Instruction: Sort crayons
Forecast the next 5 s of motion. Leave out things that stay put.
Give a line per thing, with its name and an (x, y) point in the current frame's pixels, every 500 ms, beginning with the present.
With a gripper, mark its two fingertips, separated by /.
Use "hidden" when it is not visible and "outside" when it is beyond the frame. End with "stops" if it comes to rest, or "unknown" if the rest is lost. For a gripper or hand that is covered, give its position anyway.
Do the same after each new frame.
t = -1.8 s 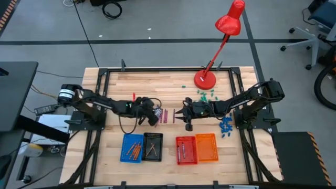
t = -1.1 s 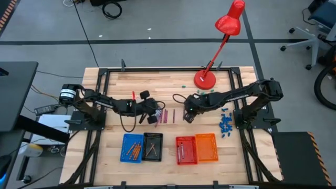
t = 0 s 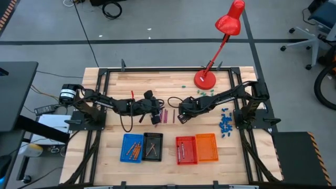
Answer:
robot's left gripper: (163, 103)/(164, 107) (163, 103)/(164, 107) (162, 104)/(163, 107) (160, 105)/(160, 109) (157, 106)/(158, 110) (156, 106)/(157, 109) (157, 106)/(157, 109) (157, 105)/(158, 109) (157, 106)/(158, 109) (157, 106)/(158, 109) (155, 107)/(156, 111)
robot's right gripper: (186, 115)/(189, 113) (187, 117)/(190, 115) (190, 117)/(190, 117) (190, 118)/(190, 117) (194, 123)/(195, 123) (202, 141)/(203, 141) (207, 151)/(208, 151) (206, 151)/(208, 151) (202, 141)/(205, 140) (191, 128)/(194, 126) (178, 116)/(181, 114)

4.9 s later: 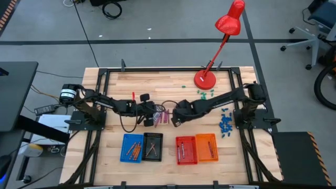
robot's left gripper: (156, 107)/(156, 111) (155, 107)/(156, 111) (155, 107)/(156, 111) (155, 108)/(155, 111) (154, 108)/(155, 111) (154, 108)/(154, 111) (154, 108)/(154, 111) (153, 108)/(154, 111) (154, 108)/(154, 112) (153, 107)/(153, 111) (147, 104)/(148, 108)
robot's right gripper: (180, 118)/(183, 116) (177, 114)/(179, 112) (176, 115)/(178, 113) (177, 117)/(178, 116) (178, 119)/(178, 119) (180, 121)/(181, 121) (196, 138)/(197, 138) (206, 148)/(207, 148) (203, 142)/(206, 141) (187, 125)/(190, 124) (174, 116)/(176, 114)

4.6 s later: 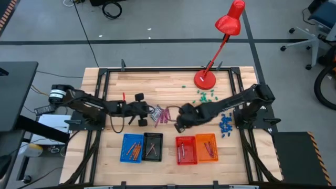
robot's left gripper: (152, 106)/(152, 110) (146, 104)/(147, 108) (144, 103)/(145, 106) stops
robot's right gripper: (183, 122)/(186, 120) (171, 115)/(173, 113) (168, 112)/(170, 111) (169, 113)/(171, 111) (171, 115)/(172, 114) (172, 116)/(173, 116) (181, 118)/(181, 118) (193, 128)/(194, 127) (201, 142)/(202, 142) (206, 146)/(207, 146) (208, 147)/(208, 147)

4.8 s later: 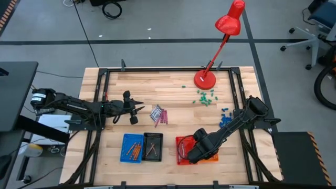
robot's right gripper: (209, 146)/(209, 146) (207, 147)/(207, 147) (205, 149)/(207, 148) (202, 139)/(205, 138) (183, 123)/(185, 122) (171, 117)/(173, 116) (166, 117)/(168, 116) (167, 117)/(169, 116) (168, 119)/(169, 118) (169, 119)/(169, 119) (171, 117)/(171, 117)

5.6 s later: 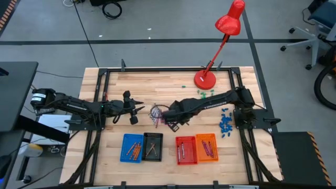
robot's right gripper: (182, 119)/(182, 119) (191, 131)/(192, 131) (199, 142)/(199, 142) (206, 146)/(206, 146) (204, 149)/(206, 148) (203, 145)/(206, 144) (196, 130)/(199, 129) (178, 117)/(181, 116) (164, 117)/(166, 115) stops

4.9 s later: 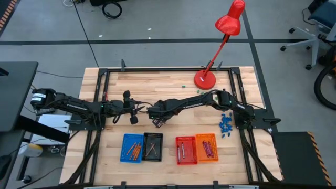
robot's right gripper: (164, 116)/(166, 114) (164, 117)/(166, 115) (165, 120)/(166, 118) (166, 120)/(166, 120) (172, 121)/(172, 121) (189, 122)/(190, 121) (191, 129)/(191, 129) (203, 142)/(204, 141) (203, 145)/(205, 145) (203, 145)/(205, 144) (185, 126)/(187, 125)

